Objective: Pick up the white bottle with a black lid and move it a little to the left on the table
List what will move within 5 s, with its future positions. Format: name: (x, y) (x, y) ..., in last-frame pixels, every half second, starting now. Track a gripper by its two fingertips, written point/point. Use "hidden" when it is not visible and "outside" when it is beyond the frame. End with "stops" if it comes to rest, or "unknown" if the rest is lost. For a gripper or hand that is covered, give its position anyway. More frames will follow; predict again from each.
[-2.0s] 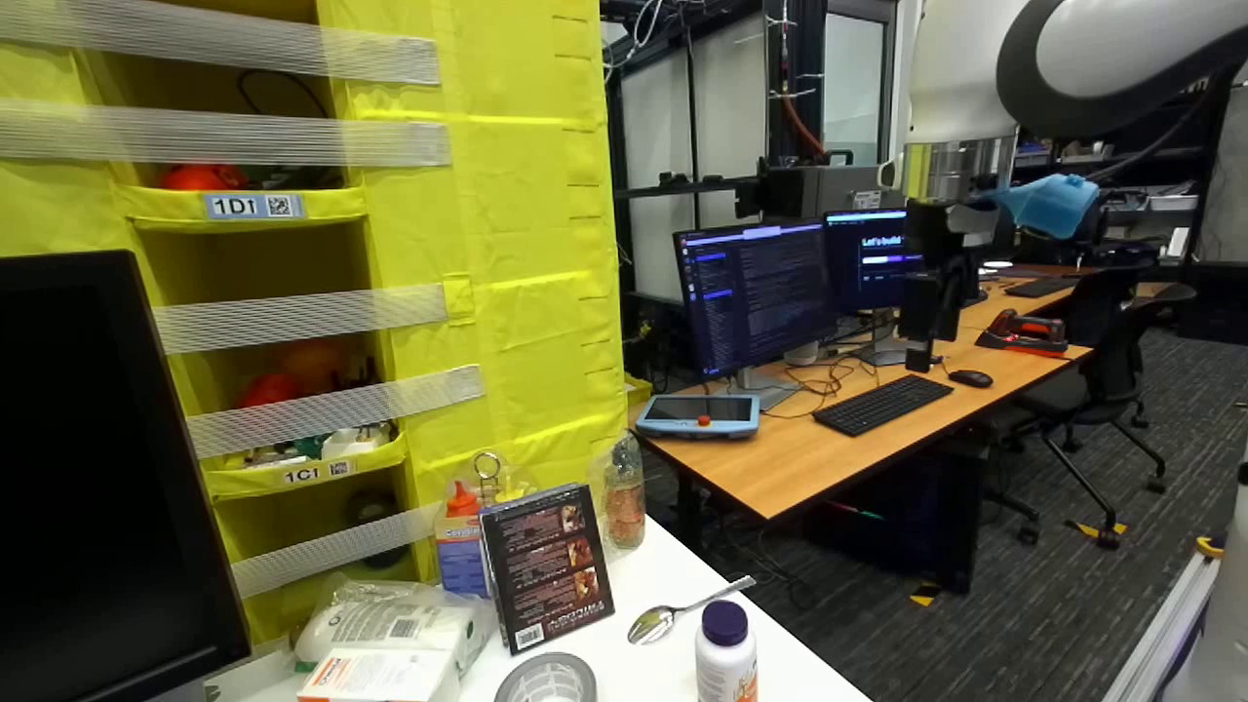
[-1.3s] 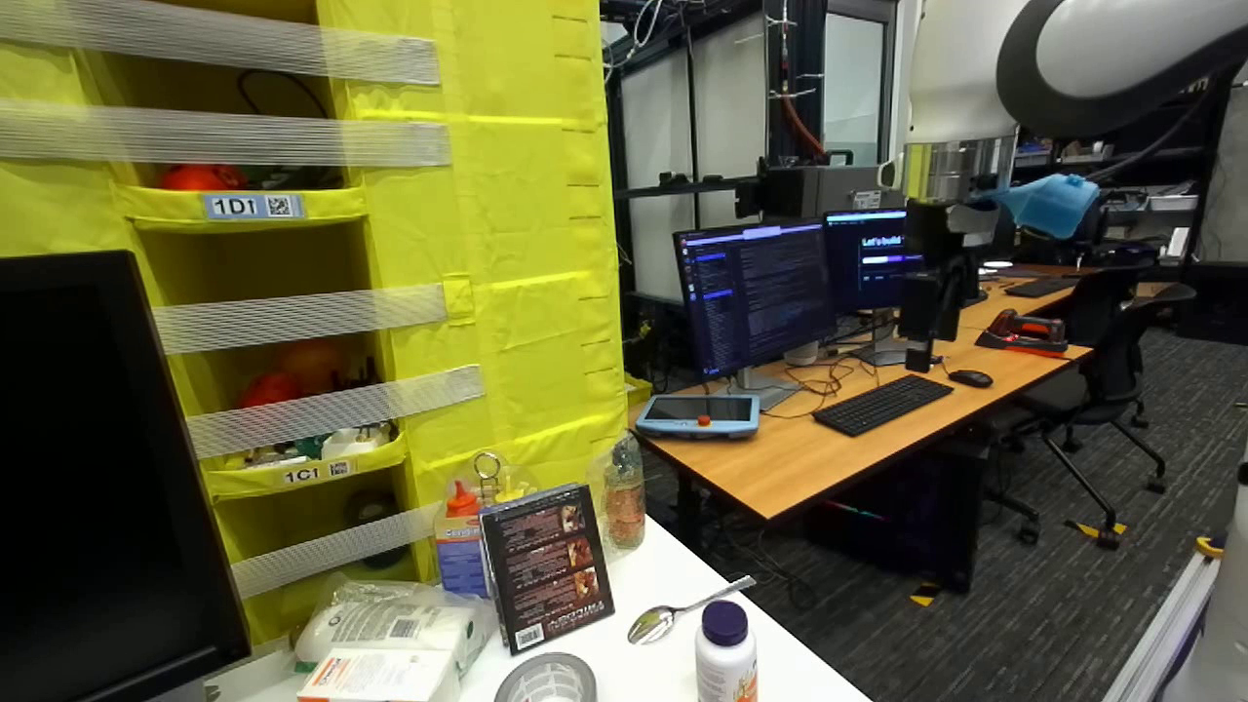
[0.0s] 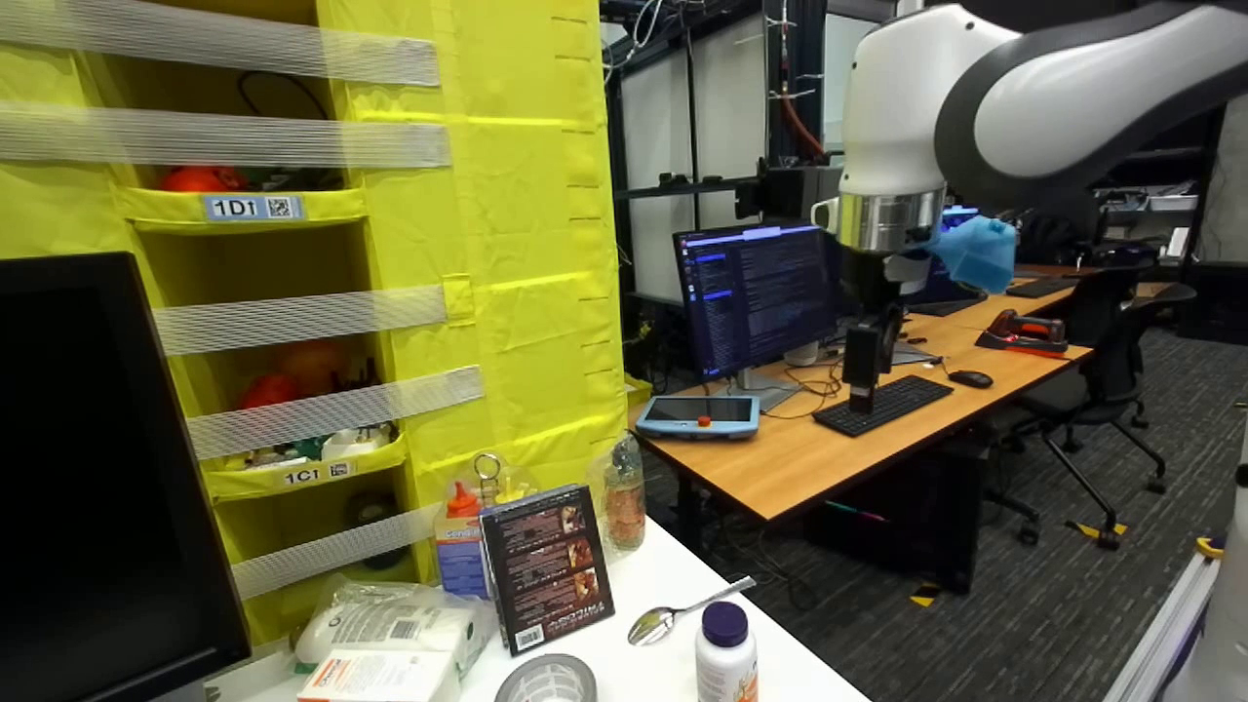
white bottle with dark lid: (725, 667) (725, 667) (725, 667) (725, 667) (718, 665) (711, 670) (706, 674) (696, 676) stops
gripper: (880, 373)/(862, 411) (837, 425)/(835, 483) (792, 453)/(798, 515) (757, 528)/(768, 594) (748, 571)/(758, 638) (727, 601)/(749, 676) (724, 621)/(745, 677) (726, 628)/(735, 654) (719, 606)/(739, 665) (704, 590)/(731, 663) (695, 589)/(725, 660)

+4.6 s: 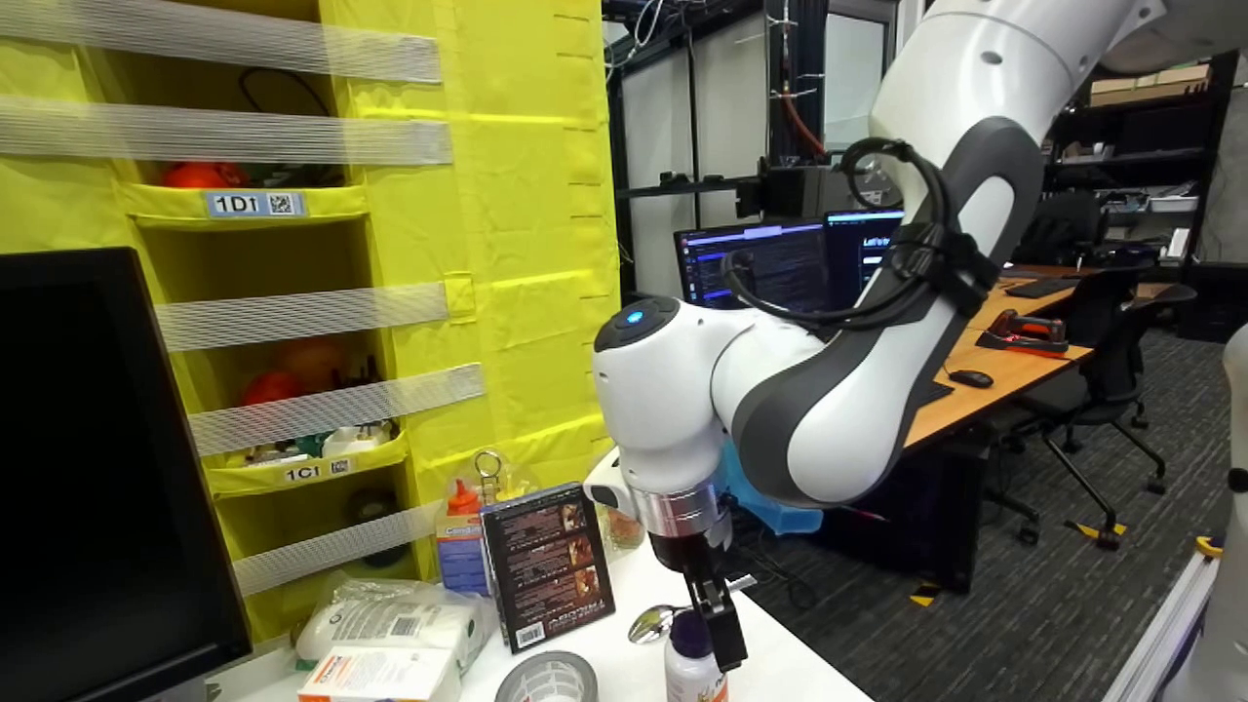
white bottle with dark lid: (696, 675) (696, 675) (695, 673) (687, 662) (692, 650) (698, 638) (702, 630) hidden hidden hidden hidden
gripper: (700, 589)/(728, 662) (695, 590)/(725, 661) (683, 608)/(713, 676) (679, 619)/(698, 667) (681, 605)/(696, 655) (683, 581)/(702, 636) (690, 597)/(718, 658) (687, 638)/outside (689, 671)/outside (679, 682)/outside (673, 685)/outside

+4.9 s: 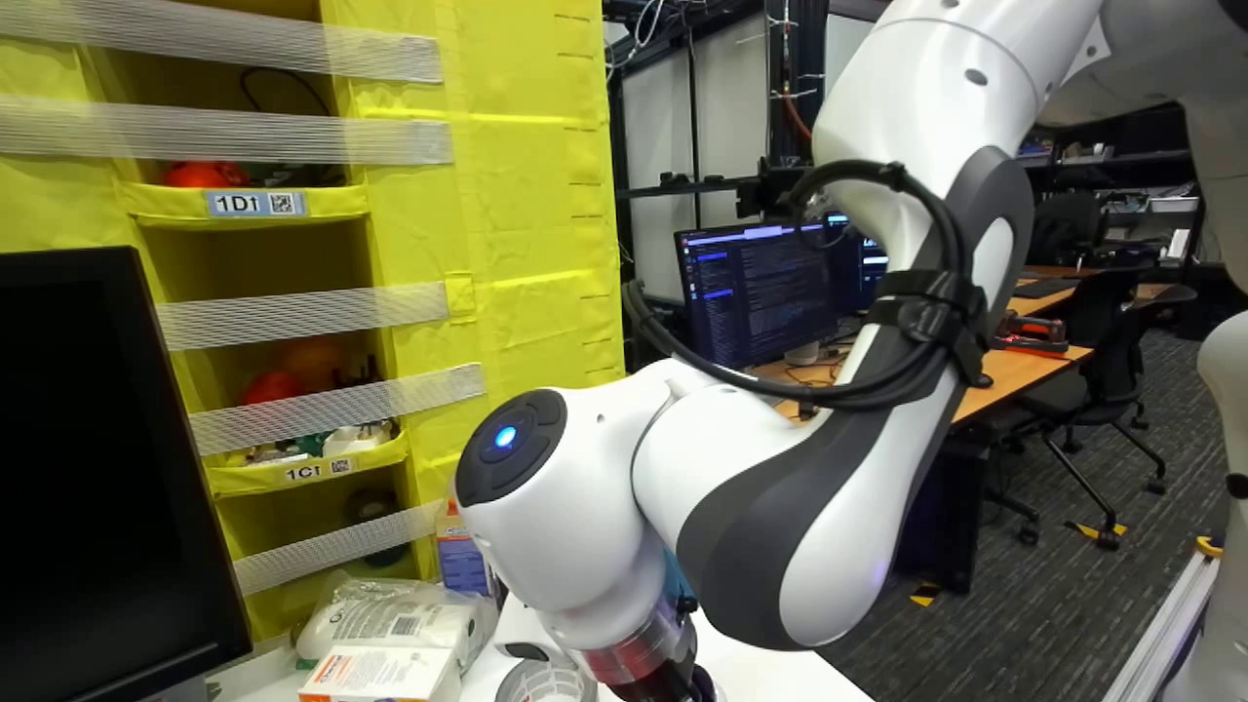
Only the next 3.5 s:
gripper: (673, 685)/outside (679, 700)/outside outside outside outside (626, 692)/outside (651, 662)/outside (698, 592)/(711, 682)

